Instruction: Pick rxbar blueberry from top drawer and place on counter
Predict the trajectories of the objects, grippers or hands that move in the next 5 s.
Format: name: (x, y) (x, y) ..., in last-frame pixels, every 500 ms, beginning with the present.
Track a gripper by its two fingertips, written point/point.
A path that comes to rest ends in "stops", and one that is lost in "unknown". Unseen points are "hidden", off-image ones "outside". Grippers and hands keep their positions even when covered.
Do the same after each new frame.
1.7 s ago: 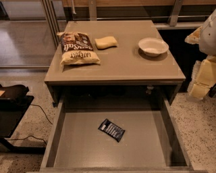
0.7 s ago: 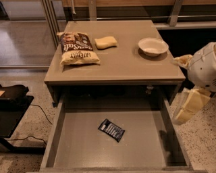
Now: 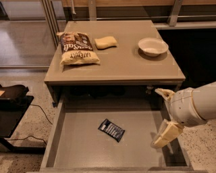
robot gripper with yellow fingers: (155, 90)/(153, 146) (155, 90)/(152, 147) (147, 92)/(142, 147) (138, 96)/(128, 147) (130, 102)/(116, 149) (125, 105)/(110, 149) (121, 107)/(107, 150) (120, 109)/(105, 150) (122, 111)/(107, 151) (124, 113)/(109, 151) (124, 115)/(108, 151)

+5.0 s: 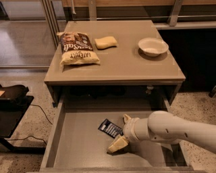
dark blue rxbar blueberry snack bar: (112, 130) (112, 130) (112, 130) (111, 131) (111, 131) (111, 124) (113, 111) (117, 98) (121, 88) (122, 77) (114, 60)
robot gripper with yellow fingers: (124, 115)/(108, 151) (120, 119)/(108, 144) (117, 122)/(109, 139) (116, 123)/(110, 135) (115, 123)/(110, 135) (114, 116)/(110, 129) (117, 104)/(113, 117) (121, 90)/(118, 105) (125, 80)/(122, 96) (125, 68)/(122, 84) (117, 52)/(114, 66)

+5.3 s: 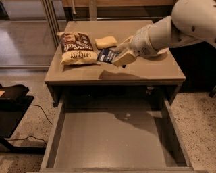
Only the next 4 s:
dark blue rxbar blueberry snack bar: (112, 57) (114, 59) (114, 60) (120, 61) (126, 66) (126, 67) (126, 67) (127, 66) (127, 70)
robot gripper with yellow fingers: (115, 50)/(112, 63) (117, 51)/(114, 63) (118, 53)/(115, 64) (125, 54)/(120, 66) (132, 59)/(127, 70) (132, 61)/(125, 72) (132, 62)/(125, 72) (136, 58)/(126, 72) (142, 53)/(124, 80)

